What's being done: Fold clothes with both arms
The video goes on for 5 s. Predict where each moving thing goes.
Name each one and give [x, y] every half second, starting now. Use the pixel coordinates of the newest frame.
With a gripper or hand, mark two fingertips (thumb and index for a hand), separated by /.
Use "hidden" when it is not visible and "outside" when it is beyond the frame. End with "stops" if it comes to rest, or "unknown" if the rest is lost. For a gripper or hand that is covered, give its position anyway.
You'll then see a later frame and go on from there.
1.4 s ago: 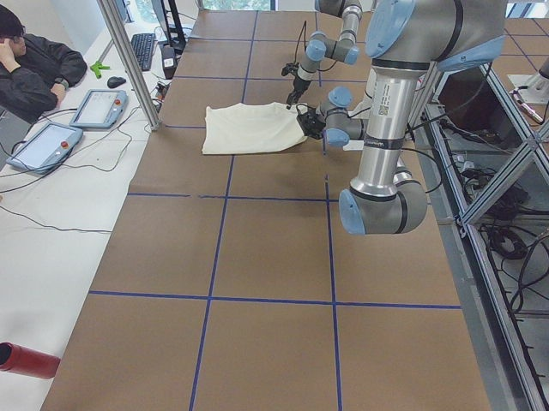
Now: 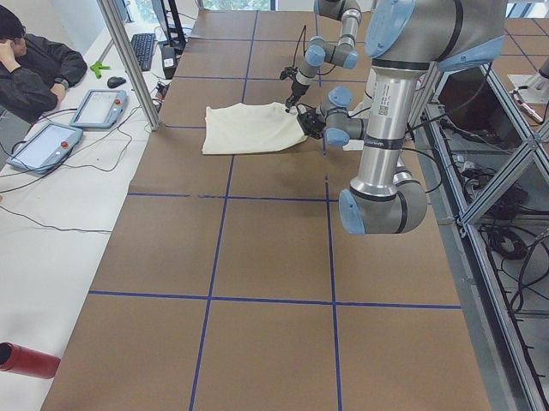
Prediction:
cream cloth garment: [253, 129] [261, 126] [269, 122] [276, 120] [278, 121] [273, 124] [269, 127] stops
human hand on the left: [4, 44]/[9, 39] [6, 42]/[11, 38] [7, 40]/[14, 36] [10, 40]/[18, 36] stops
robot's left gripper: [305, 134]/[305, 133] [306, 132]/[305, 132] [313, 114]/[313, 113] [321, 102]/[320, 102] [314, 104]/[314, 104] [291, 110]/[291, 110] [273, 119]/[272, 118] [260, 125]/[260, 125] [257, 130]/[257, 129] [257, 134]/[256, 127] [254, 135]/[255, 118]
robot's right gripper: [287, 112]/[290, 109] [288, 110]/[288, 109] [290, 98]/[290, 97] [305, 78]/[306, 78] [302, 86]/[303, 86] [286, 93]/[287, 93] [273, 99]/[273, 99] [263, 104]/[264, 104] [262, 105]/[263, 105] [258, 108]/[261, 104] [260, 106]/[267, 98]

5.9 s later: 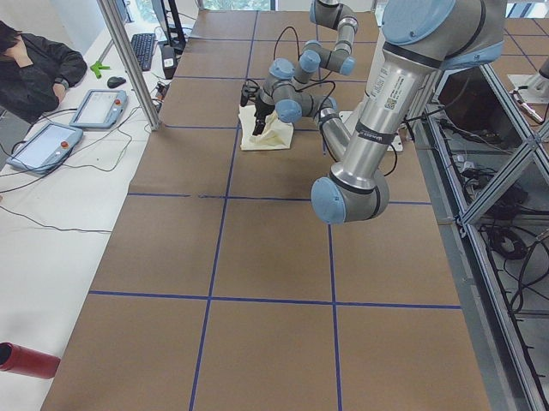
robot's left gripper: [254, 135]/[256, 118] [255, 133]/[257, 116] [255, 133]/[257, 116] [256, 133]/[258, 116] [264, 134]/[264, 117] [278, 137]/[277, 121] [277, 137]/[275, 126] [270, 136]/[269, 126] [268, 135]/[267, 126] [268, 133]/[268, 130] [269, 136]/[269, 135]
robot's right gripper: [280, 119]/[281, 107] [276, 121]/[278, 108] [258, 115]/[261, 101] [234, 104]/[238, 91] [229, 99]/[234, 88] [231, 97]/[236, 86] stops

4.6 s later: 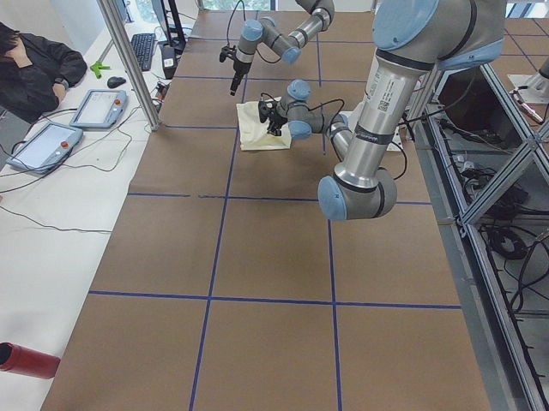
robot's left gripper: [269, 133]/[268, 130] [269, 138]/[269, 138] [270, 146]/[270, 145] [269, 150]/[269, 150] [270, 149]/[269, 145] [273, 155]/[272, 137] [278, 155]/[276, 138] [280, 150]/[279, 144] [279, 150]/[279, 149] [278, 151]/[278, 150] [278, 149]/[277, 133]

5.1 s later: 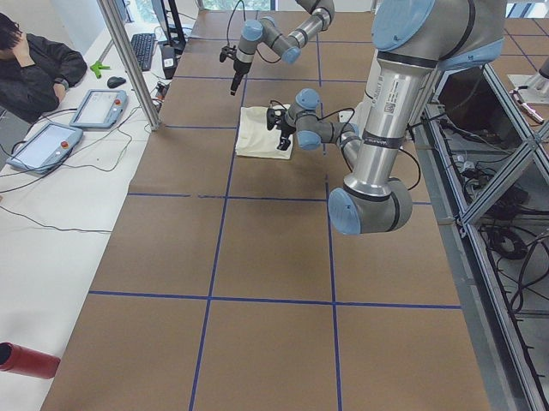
robot's left gripper: [278, 148]/[277, 131] [277, 146]/[276, 128] [279, 156]/[277, 138] [279, 158]/[278, 140] [268, 151]/[269, 133] [252, 152]/[260, 136] [224, 186]/[241, 171] [229, 251]/[248, 230] [247, 293]/[261, 265] [250, 313]/[263, 283] [258, 313]/[269, 283]
robot's right gripper: [233, 95]/[238, 85] [233, 95]/[238, 85] [233, 95]/[238, 84] [233, 95]/[237, 84] [232, 94]/[237, 83] [236, 71]/[238, 61] [253, 32]/[251, 22] [279, 18]/[277, 10] [294, 13]/[295, 6] stops

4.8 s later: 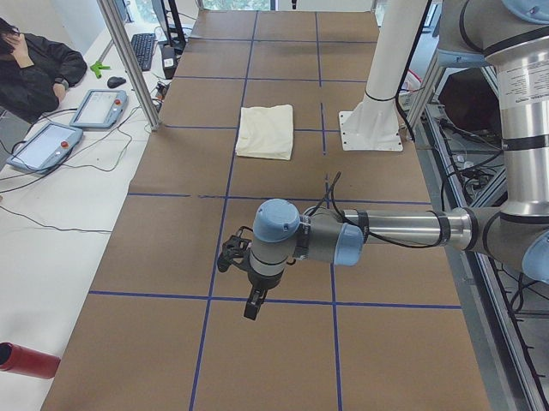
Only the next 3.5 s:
robot's left gripper: [253, 315]/[266, 285] [262, 313]/[272, 282] [266, 311]/[275, 280] [268, 310]/[274, 278] [265, 306]/[271, 274] stops

